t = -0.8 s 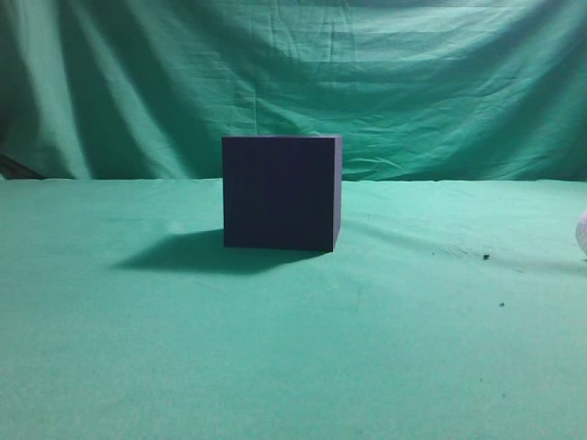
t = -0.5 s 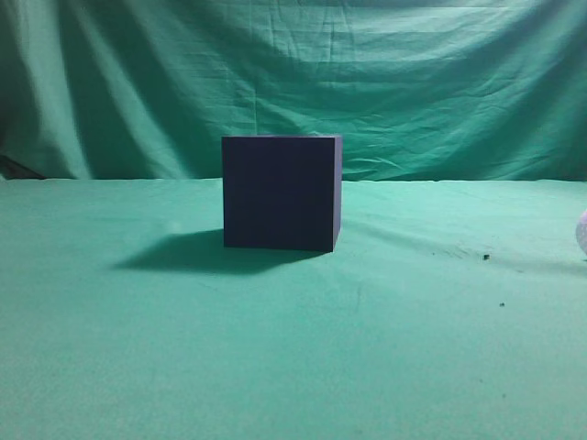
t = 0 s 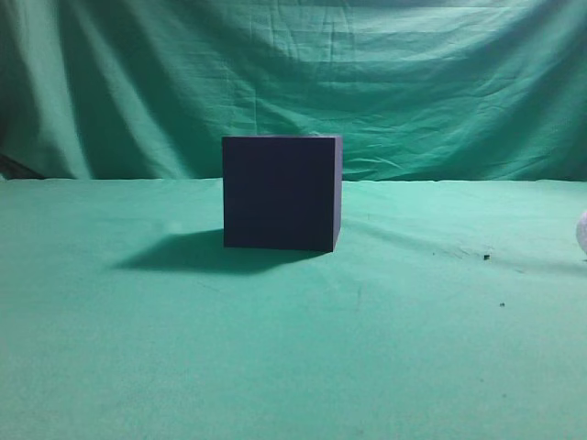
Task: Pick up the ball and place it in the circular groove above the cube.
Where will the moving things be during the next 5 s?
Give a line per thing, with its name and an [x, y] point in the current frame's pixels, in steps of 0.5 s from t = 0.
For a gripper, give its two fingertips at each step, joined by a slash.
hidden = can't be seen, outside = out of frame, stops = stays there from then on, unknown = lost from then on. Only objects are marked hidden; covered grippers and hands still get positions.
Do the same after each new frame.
white dimpled ball: [585, 234] [585, 234] [585, 234] [585, 234] [585, 234] [585, 234] [585, 218] [525, 114] [336, 1] [297, 71] [287, 123]
robot's right gripper: outside outside outside outside outside [573, 227]/outside [571, 247]/outside [516, 115]/[551, 118] outside [254, 77]/[282, 82] [245, 108]/[291, 108]

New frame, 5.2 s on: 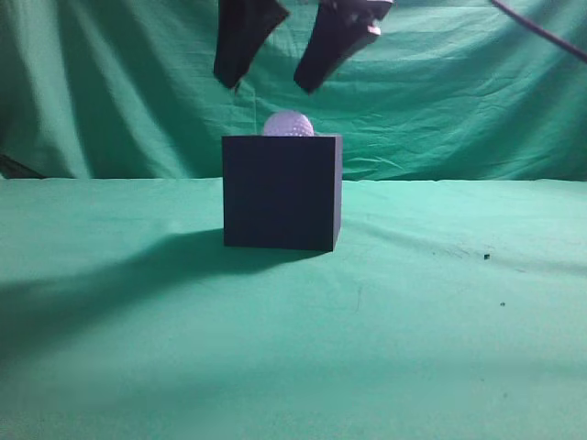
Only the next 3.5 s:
robot's right gripper: [238, 82]/[289, 85] outside outside stops

